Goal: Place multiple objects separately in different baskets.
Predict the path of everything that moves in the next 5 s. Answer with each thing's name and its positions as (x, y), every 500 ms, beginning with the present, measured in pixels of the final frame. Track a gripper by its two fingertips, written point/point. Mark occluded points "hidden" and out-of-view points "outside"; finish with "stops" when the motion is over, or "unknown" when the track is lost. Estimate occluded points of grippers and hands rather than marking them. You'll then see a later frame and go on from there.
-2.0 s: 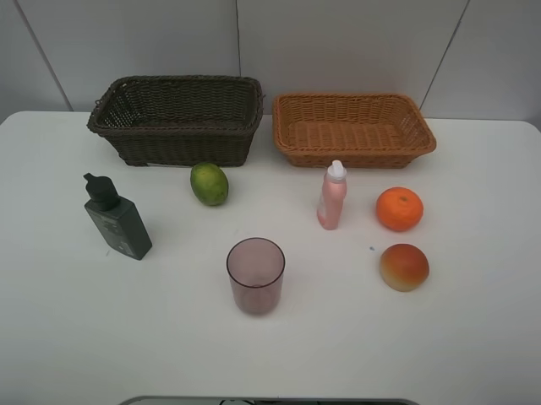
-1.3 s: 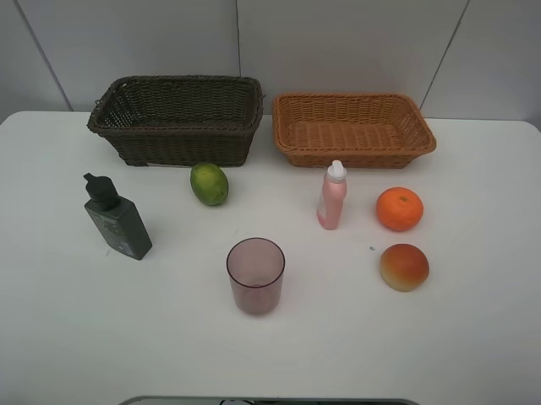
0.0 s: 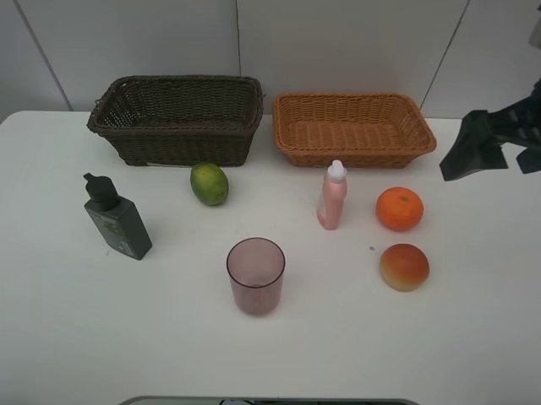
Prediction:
red-yellow peach: (404, 267) (404, 267) (404, 267) (404, 267) (404, 267) (405, 268) (410, 252) (416, 223) (412, 177) (386, 113) (370, 123)
black robot gripper: (445, 179)/(523, 172) (412, 205)/(487, 209) (391, 233)/(461, 239) (376, 254)/(442, 258) (369, 266)/(435, 269) (375, 271)/(431, 271) (383, 256)/(433, 252) (389, 228)/(441, 222) (385, 182)/(436, 174) (363, 119)/(408, 108) (349, 126)/(389, 119)

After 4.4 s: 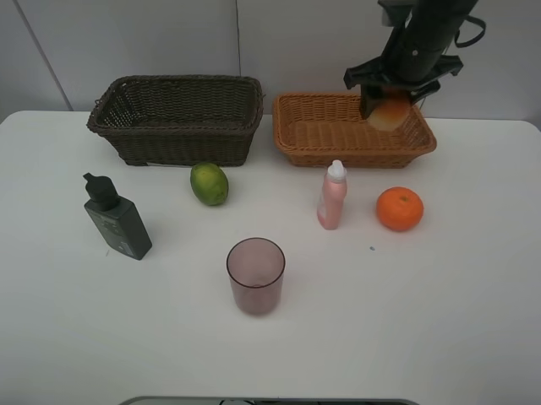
red-yellow peach: (389, 111) (373, 121) (360, 129) (356, 133) stops
black robot gripper: (365, 117)/(412, 106) (352, 125)/(393, 117) (342, 131)/(378, 125) (337, 123)/(384, 115) (358, 116)/(412, 107) (367, 147)/(424, 140) (375, 182)/(434, 176) (384, 191)/(444, 189) (375, 198)/(433, 197) (373, 210)/(428, 207) (371, 216)/(425, 213)

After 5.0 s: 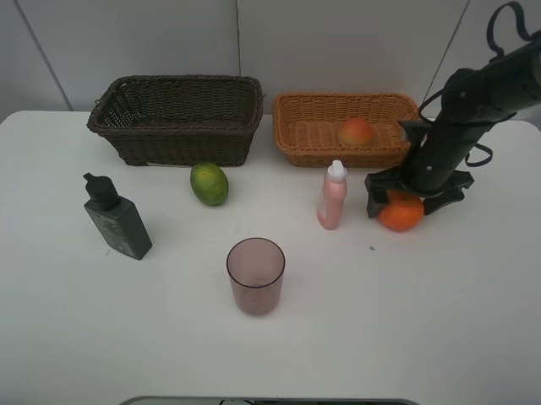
orange: (400, 208) (404, 209) (408, 201) (412, 183) (418, 125) (408, 122) (399, 119) (391, 131) (402, 132) stops
black robot gripper: (371, 216)/(425, 213) (378, 215)/(428, 209) (381, 208)/(432, 200) (385, 190)/(436, 181) (390, 132)/(442, 122) (383, 128)/(432, 120) (376, 124)/(422, 117) (366, 120)/(412, 118) (363, 113)/(414, 108) (354, 89)/(410, 85) (342, 106)/(403, 99)

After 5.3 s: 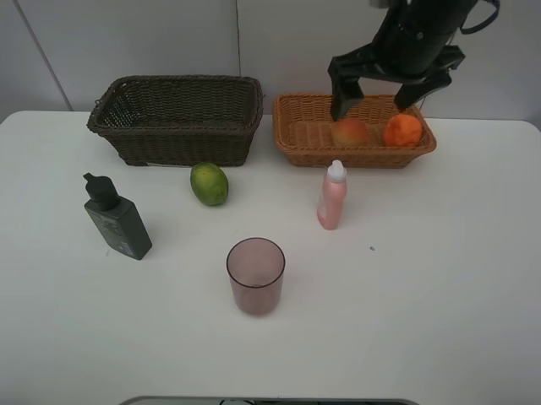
pink bottle with white cap: (332, 196) (332, 196) (332, 196) (333, 196) (334, 197) (334, 194) (328, 171) (279, 107) (232, 81) (210, 84) (206, 108)
black robot gripper: (336, 119)/(399, 109) (323, 148)/(385, 138) (310, 178)/(371, 168) (310, 195)/(356, 186) (322, 196)/(347, 187) (322, 193)/(347, 184) (315, 169)/(343, 159) (266, 103)/(296, 91) (220, 77)/(248, 67) (200, 80)/(225, 74) (196, 104)/(221, 100)

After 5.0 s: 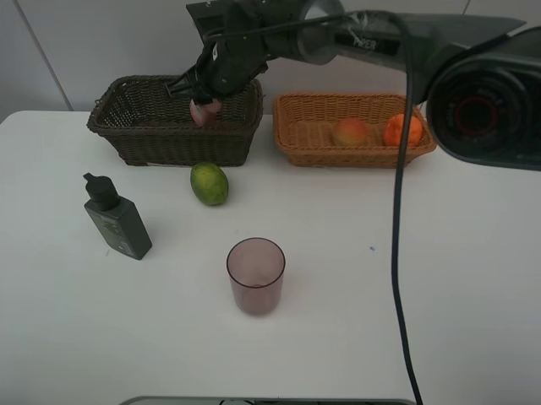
pink bottle with white cap: (206, 108) (234, 118) (223, 126) stops
translucent purple cup: (255, 276) (255, 276) (255, 276) (255, 276) (255, 276) (255, 276) (255, 276) (255, 276) (255, 274) (256, 269) (261, 257)
black robot gripper: (196, 104)/(221, 100) (186, 102)/(243, 87) (196, 82)/(256, 64) (218, 78)/(274, 57) (252, 109)/(302, 80) (281, 193)/(328, 157) (275, 237)/(322, 198) (257, 255)/(304, 216) (254, 265)/(300, 227) (251, 268)/(297, 232) (270, 258)/(285, 243)

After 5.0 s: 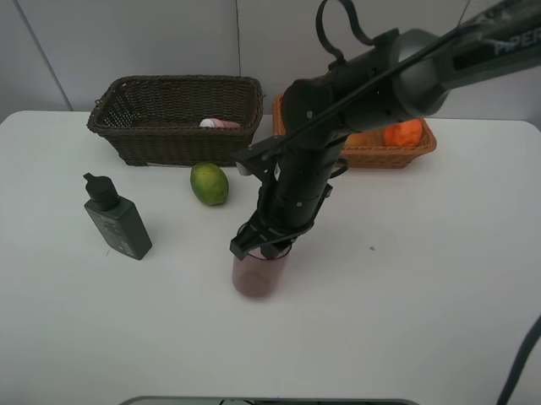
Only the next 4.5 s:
translucent purple cup: (261, 257) (262, 256) (262, 256) (260, 256) (256, 257) (257, 257) (260, 258) (247, 209) (219, 126) (166, 57)
black robot gripper: (270, 258)/(285, 243) (270, 256)/(285, 241) (270, 254)/(285, 239) (268, 250)/(287, 234) (259, 258)/(297, 231) (258, 263)/(294, 238) (264, 261)/(288, 242) (253, 208)/(267, 193) (229, 122)/(241, 109) (171, 68)/(184, 60)

